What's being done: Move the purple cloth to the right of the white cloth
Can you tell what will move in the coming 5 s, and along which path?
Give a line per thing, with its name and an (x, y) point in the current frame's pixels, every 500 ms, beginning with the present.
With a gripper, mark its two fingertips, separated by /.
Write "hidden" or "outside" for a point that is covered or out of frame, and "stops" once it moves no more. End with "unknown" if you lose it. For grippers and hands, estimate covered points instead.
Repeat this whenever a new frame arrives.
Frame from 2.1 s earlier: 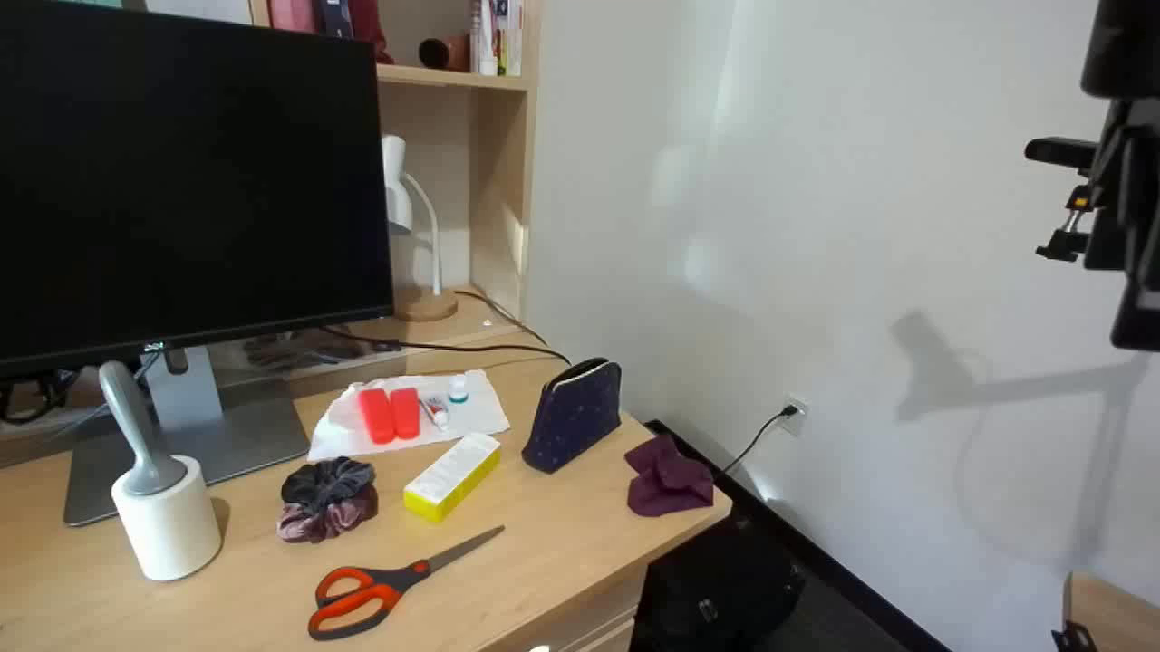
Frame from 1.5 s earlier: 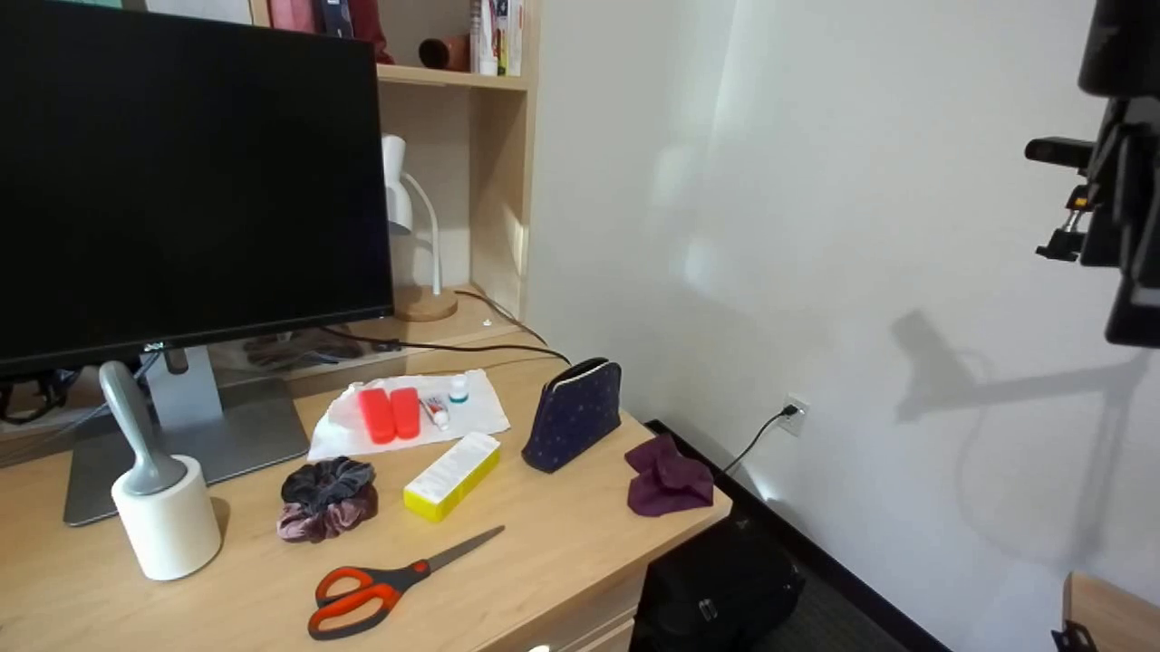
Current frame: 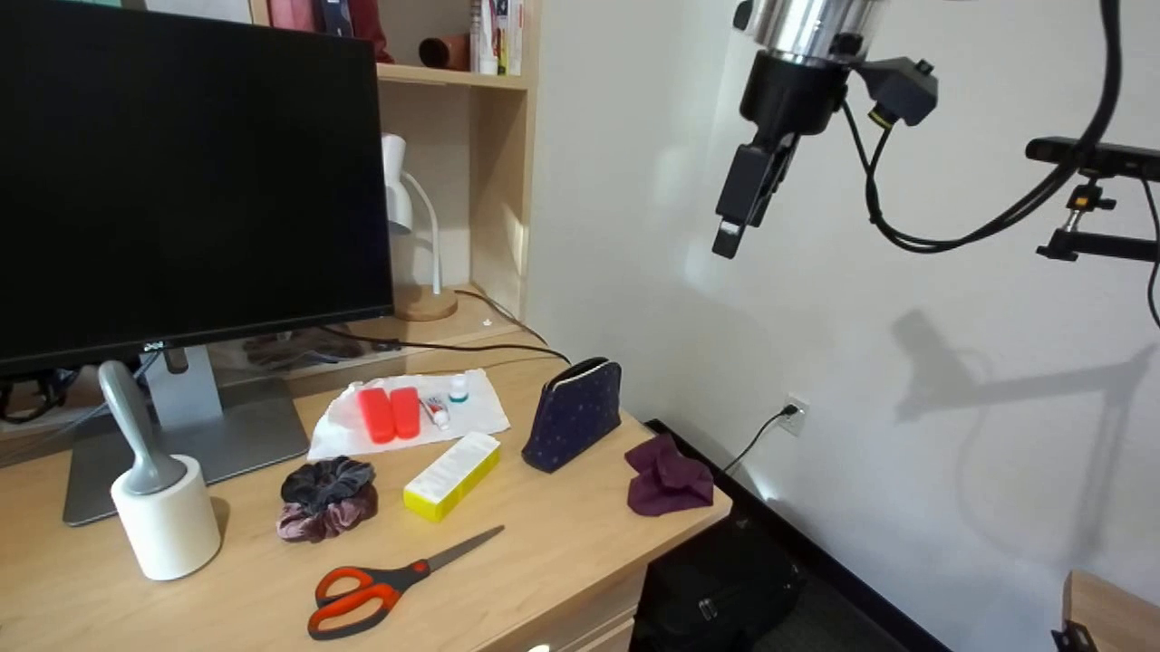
gripper: (749, 226)/(723, 254) (732, 237)/(706, 264) (707, 255)/(677, 277) (688, 330)/(654, 342) (702, 378)/(668, 388) (701, 378)/(667, 388) (708, 390)/(673, 392) (691, 418)/(651, 423) (675, 431)/(634, 441) (663, 456)/(618, 467) (687, 475)/(634, 482)

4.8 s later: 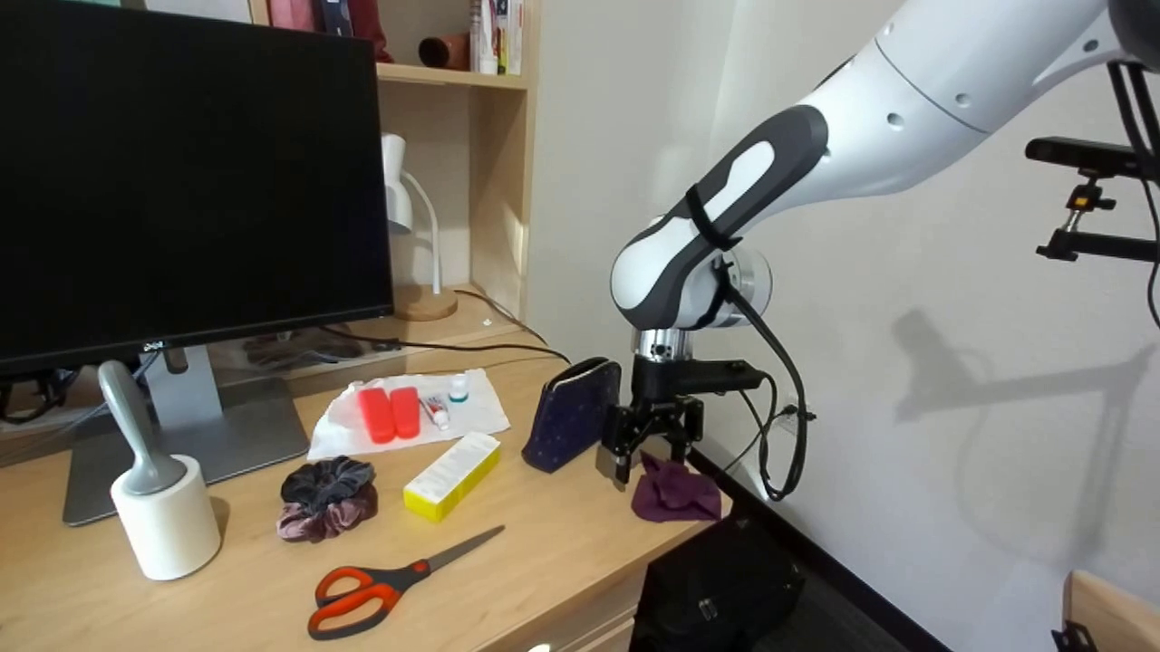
purple cloth: (674, 489) (682, 498) (680, 499) (675, 484) (652, 424) (629, 369) (614, 337) (608, 298) (598, 244) (588, 250) (581, 266)
gripper: (675, 471)/(624, 481) (695, 480)/(651, 486) (684, 481)/(666, 483) (669, 461)/(669, 461) (650, 387)/(650, 388) (625, 340)/(625, 340) (609, 296)/(608, 296) (606, 274)/(606, 274) (600, 197)/(600, 197) (584, 230)/(584, 230) (582, 233)/(582, 233)

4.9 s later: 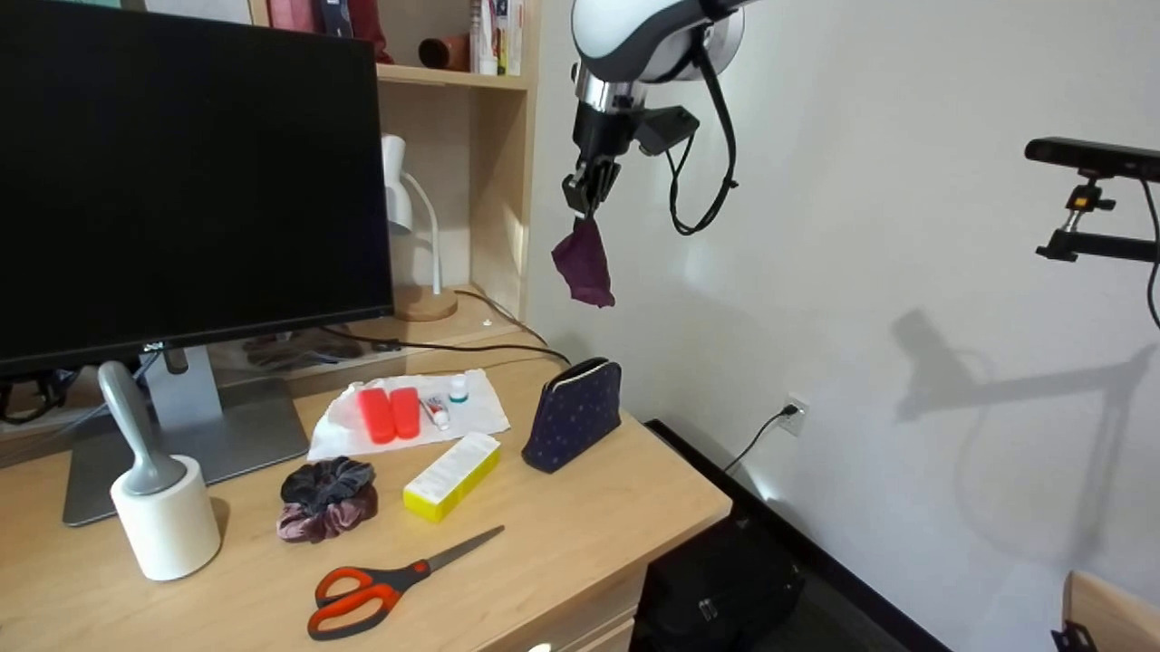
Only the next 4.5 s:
purple cloth: (584, 264) (567, 281) (560, 313) (555, 340) (551, 366) (546, 386) (543, 392) stops
gripper: (582, 231)/(582, 231) (566, 248)/(565, 248) (558, 284)/(558, 285) (547, 322)/(547, 323) (541, 344)/(541, 345) (540, 357)/(538, 362) (539, 332)/(530, 347) (536, 308)/(519, 329) (534, 288)/(512, 306) (533, 278)/(506, 294)

